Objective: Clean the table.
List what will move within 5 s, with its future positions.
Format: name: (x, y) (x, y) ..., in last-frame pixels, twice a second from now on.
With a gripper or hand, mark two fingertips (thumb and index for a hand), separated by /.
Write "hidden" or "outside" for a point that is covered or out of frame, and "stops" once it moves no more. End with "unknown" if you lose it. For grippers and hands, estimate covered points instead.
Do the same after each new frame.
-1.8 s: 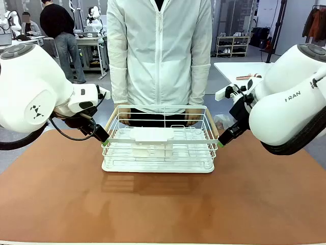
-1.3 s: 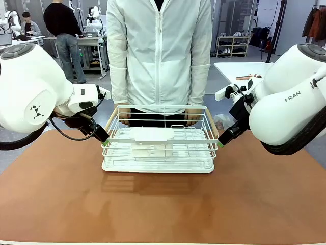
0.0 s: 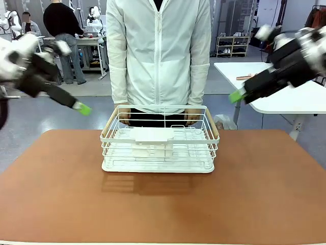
pink-handled lint roller: (251, 77) (251, 77) (251, 77) (251, 77) (251, 77) (251, 77) (251, 77) (251, 77) (252, 77) (225, 79) (192, 81)
hand on the left: (129, 119)/(128, 125) (129, 119)/(128, 125) (129, 119)/(128, 125) (129, 119)/(128, 125) (132, 120)/(130, 126) (139, 122)/(137, 128) (149, 122)/(146, 128) (174, 117)/(170, 123) (198, 113)/(194, 118) (194, 99)/(193, 106) (183, 83)/(185, 91)
hand on the right: (185, 120)/(187, 126) (185, 120)/(186, 126) (185, 120)/(186, 126) (184, 120)/(186, 126) (186, 116)/(188, 122) (193, 108)/(194, 112) (202, 99)/(203, 102) (223, 89)/(225, 91) (244, 79)/(248, 79) (224, 77)/(226, 79) (194, 77)/(194, 82)
robot's left gripper: (93, 116)/(87, 112) outside/(12, 119) outside outside outside stops
robot's right gripper: (241, 104)/(227, 102) (319, 93)/(324, 72) outside outside outside stops

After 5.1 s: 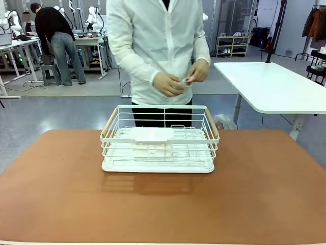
pink-handled lint roller: (185, 81) (179, 80) (172, 79) (201, 76) (241, 78) (254, 86) (254, 90) (251, 91) (247, 91) stops
hand on the left: (181, 80)/(184, 88) (172, 79)/(175, 86) (163, 78)/(167, 84) (164, 90)/(165, 97) (157, 108)/(155, 116) (143, 116)/(141, 122) (144, 117)/(142, 124) (138, 118)/(137, 124) (133, 118)/(132, 124) stops
hand on the right: (188, 77)/(187, 82) (181, 76)/(180, 82) (174, 76)/(172, 82) (200, 74)/(197, 80) (240, 75)/(234, 82) (257, 80)/(249, 89) (258, 83)/(249, 93) (255, 85)/(246, 94) (251, 84)/(243, 94) (250, 83)/(242, 93) (250, 82)/(241, 92)
robot's right gripper: outside outside outside outside outside outside outside outside outside (299, 97)/(295, 62) (288, 92)/(283, 61)

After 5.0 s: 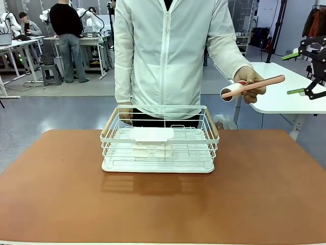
white wire dish rack: (159, 140) (159, 140) (159, 140) (159, 140) (159, 140) (159, 140) (159, 140) (159, 140) (159, 140) (160, 139) (160, 129)
pink-handled lint roller: (247, 89) (252, 89) (255, 90) (256, 89) stops
hand on the left: (132, 119)/(131, 125) (133, 119)/(132, 125) (134, 119)/(133, 125) (134, 119)/(133, 125) (134, 119)/(133, 125) (134, 119)/(133, 125) (133, 119)/(132, 126) (127, 120)/(124, 126) (119, 120)/(115, 127) (115, 119)/(109, 125) (119, 107)/(108, 112)
hand on the right: (250, 82)/(241, 92) (254, 82)/(245, 92) (258, 83)/(249, 93) (259, 84)/(250, 94) (261, 89)/(252, 101) (263, 93)/(255, 108) (235, 112)/(231, 121) (212, 121)/(213, 128) (208, 121)/(214, 129) (208, 121)/(216, 129) (204, 113)/(215, 117)
robot's right gripper: (288, 92)/(283, 61) (274, 94)/(269, 65) (272, 95)/(267, 69) (269, 85)/(267, 79) (270, 82)/(270, 82) (270, 86)/(269, 80) stops

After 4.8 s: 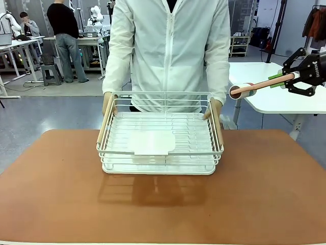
white wire dish rack: (160, 135) (161, 118) (163, 100) (163, 94) (150, 92) (152, 89) (157, 84) (162, 86) (162, 88) stops
pink-handled lint roller: (257, 87) (257, 87) (257, 87) (257, 87) (257, 87) (257, 87) (258, 88) (257, 97) (222, 109) (216, 123) (216, 122)
hand on the left: (116, 113)/(106, 118) (122, 96)/(112, 102) (126, 87)/(115, 90) (124, 86)/(113, 90) (117, 86)/(107, 89) (119, 84)/(111, 87) (124, 81)/(117, 85) (129, 81)/(122, 84) (131, 82)/(123, 85) stops
hand on the right: (204, 118)/(215, 122) (204, 105)/(216, 109) (203, 94)/(214, 96) (205, 91)/(213, 95) (186, 87)/(196, 91) (188, 85)/(194, 89) (195, 83)/(198, 88) (196, 82)/(202, 86) (196, 83)/(203, 86) (195, 86)/(203, 88) (193, 86)/(202, 88)
robot's right gripper: (271, 86)/(269, 80) (271, 86)/(269, 80) (271, 86)/(269, 80) (271, 86)/(269, 80) (271, 86)/(269, 80) (271, 86)/(270, 80) (273, 88)/(271, 81) (275, 96)/(271, 91) (233, 101)/(229, 98) (225, 116)/(220, 113) (226, 114)/(221, 111)

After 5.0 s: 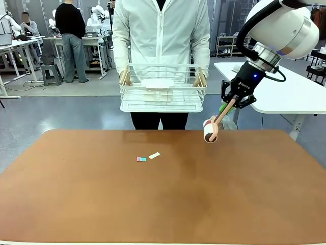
pink-handled lint roller: (216, 122) (202, 127) (191, 130) (188, 134) (181, 138) (175, 143) (144, 146) (136, 146) (141, 141) (177, 129) (213, 118)
pink and blue paper scrap: (142, 159) (142, 159) (142, 159) (142, 159) (142, 159) (142, 159) hidden (127, 146) hidden hidden hidden
robot's right gripper: (226, 114)/(221, 111) (210, 119)/(206, 117) (199, 122)/(195, 120) (198, 127)/(194, 124) (197, 135)/(194, 133) (186, 137)/(182, 134) (158, 139)/(155, 136) (146, 139)/(142, 136) (148, 134)/(144, 132) (176, 113)/(172, 111) (210, 100)/(205, 97)

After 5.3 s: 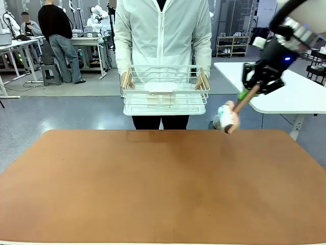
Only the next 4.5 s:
white wire dish rack: (165, 91) (165, 92) (165, 93) (167, 92) (171, 93) (170, 102) (167, 114) (162, 130) (162, 139) (163, 142)
pink-handled lint roller: (235, 111) (267, 125) (271, 134) stops
hand on the left: (134, 87)/(126, 90) (133, 89)/(125, 91) (134, 89)/(125, 92) (135, 88)/(127, 91) (138, 85)/(131, 90) (133, 92)/(126, 98) (126, 101)/(118, 109) (117, 115)/(109, 122) (114, 121)/(106, 129) (116, 118)/(110, 125)
hand on the right: (196, 89)/(204, 91) (196, 90)/(205, 92) (196, 91)/(205, 93) (199, 90)/(207, 92) (207, 88)/(214, 92) (207, 92)/(214, 98) (206, 99)/(215, 106) (208, 113)/(219, 121) (213, 121)/(225, 129) (214, 119)/(222, 126)
robot's right gripper: (239, 100)/(234, 98) (279, 112)/(272, 111) (283, 122)/(277, 121) stops

